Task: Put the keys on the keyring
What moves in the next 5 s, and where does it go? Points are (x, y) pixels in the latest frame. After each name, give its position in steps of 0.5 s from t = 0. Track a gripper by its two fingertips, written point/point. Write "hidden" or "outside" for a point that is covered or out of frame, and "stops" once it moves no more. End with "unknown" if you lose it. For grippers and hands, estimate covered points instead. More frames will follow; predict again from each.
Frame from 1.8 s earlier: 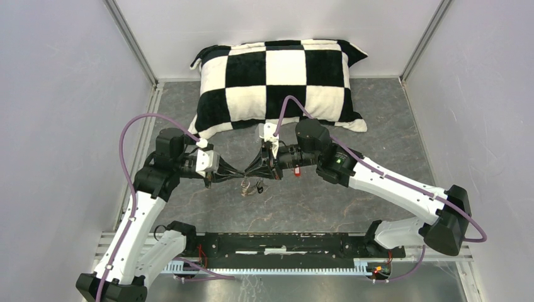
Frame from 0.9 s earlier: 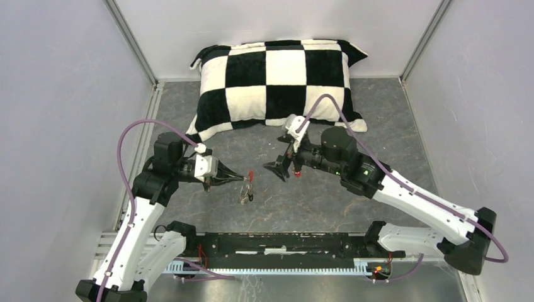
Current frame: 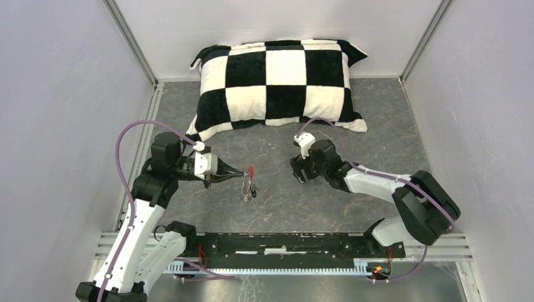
key with red tag: hidden hidden (297, 171) (297, 171) (297, 171) (297, 172) (297, 173) (292, 174) (285, 176) (281, 176) (281, 174)
robot's right gripper: (294, 173)/(308, 162) (285, 170)/(297, 160) (283, 170)/(294, 161) (283, 168)/(297, 158) (284, 169)/(297, 161) (284, 171)/(296, 164) (285, 169)/(292, 165) (287, 167)/(288, 166) (280, 170)/(280, 170) (272, 175)/(282, 160) (282, 170)/(296, 154)

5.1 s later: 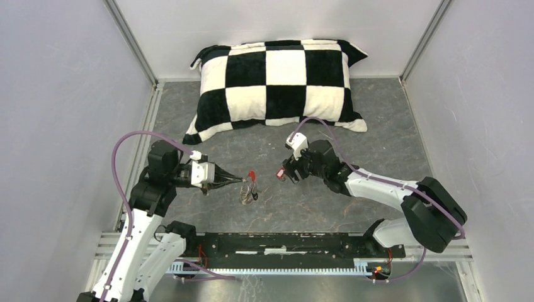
robot's right gripper: (285, 171)/(296, 158) (290, 160)/(308, 147) (285, 166)/(299, 152) (286, 171)/(299, 157) (289, 173)/(302, 159) (286, 177)/(294, 166) (282, 186)/(288, 174) (278, 178)/(281, 170) (278, 178)/(281, 173) stops

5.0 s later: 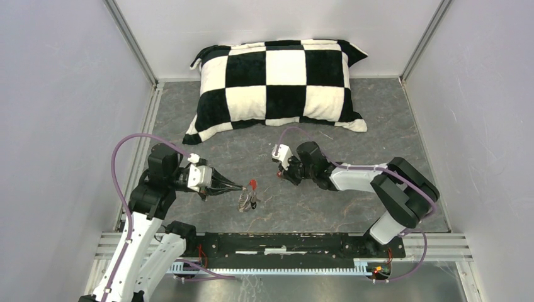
metal keyring with red grip: (248, 196) (249, 195) (249, 195) (249, 196) (248, 196) (247, 190) (246, 181) stops
key with red tag: (280, 175) (275, 184) (270, 193) (263, 193) (256, 193) (258, 191) (259, 187) (259, 186) (257, 182) (252, 183) (247, 184)
robot's left gripper: (242, 187)/(242, 187) (243, 186)/(243, 186) (243, 186)/(243, 186) (243, 187)/(243, 187) (241, 190)/(241, 190) (238, 186)/(238, 186) (239, 176)/(239, 176) (239, 179)/(239, 179) (239, 169)/(239, 169) (239, 174)/(239, 174) (239, 174)/(239, 174)
robot's right gripper: (281, 175)/(281, 175) (277, 178)/(277, 178) (272, 197)/(272, 197) (260, 194)/(260, 194) (257, 189)/(257, 189) (256, 192)/(256, 192) (260, 183)/(260, 183) (261, 182)/(261, 182) (257, 178)/(257, 178) (249, 175)/(249, 175) (246, 181)/(246, 181)

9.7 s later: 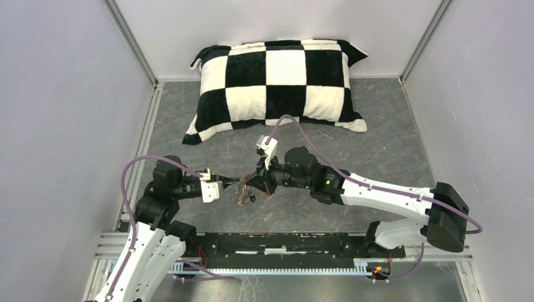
metal keyring with red grip: (244, 189) (244, 186) (240, 190) (231, 195) (230, 194) (229, 194) (229, 194) (231, 194) (242, 190) (253, 186) (254, 186)
key with red tag: (246, 186) (247, 185) (250, 184) (267, 183) (282, 188) (289, 190) stops
robot's left gripper: (239, 179)/(239, 179) (239, 177)/(239, 177) (238, 175)/(238, 175) (239, 181)/(239, 182) (232, 168)/(236, 185) (205, 141)/(224, 157) (192, 136)/(215, 149) (195, 133)/(217, 147) (205, 139)/(223, 154) (208, 143)/(224, 159) (208, 144)/(225, 160)
robot's right gripper: (246, 182)/(246, 182) (246, 180)/(246, 180) (252, 179)/(252, 179) (268, 178)/(268, 178) (284, 197)/(288, 191) (243, 187)/(246, 172) (224, 186)/(224, 172) (228, 182)/(231, 170) (260, 179)/(266, 169) (239, 177)/(240, 167) (238, 189)/(237, 182)

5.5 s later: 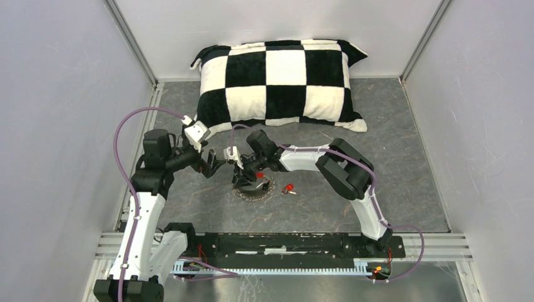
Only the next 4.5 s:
metal keyring with red grip: (254, 186) (254, 186) (253, 187) (253, 187) (253, 188) (242, 189) (230, 189) (231, 188) (233, 186) (234, 175)
robot's left gripper: (208, 143)/(225, 160) (208, 144)/(225, 160) (208, 143)/(225, 160) (208, 143)/(224, 159) (215, 161)/(225, 181) (223, 173)/(226, 192) (225, 175)/(227, 192) (227, 178)/(227, 183) (229, 181)/(229, 181) (229, 168)/(229, 168)
robot's right gripper: (235, 186)/(234, 182) (236, 186)/(235, 180) (235, 188)/(234, 185) (235, 187)/(235, 187) (240, 183)/(240, 183) (235, 180)/(235, 180) (232, 183)/(232, 183) (229, 182)/(229, 182) (230, 182)/(230, 179) (243, 172)/(243, 162)

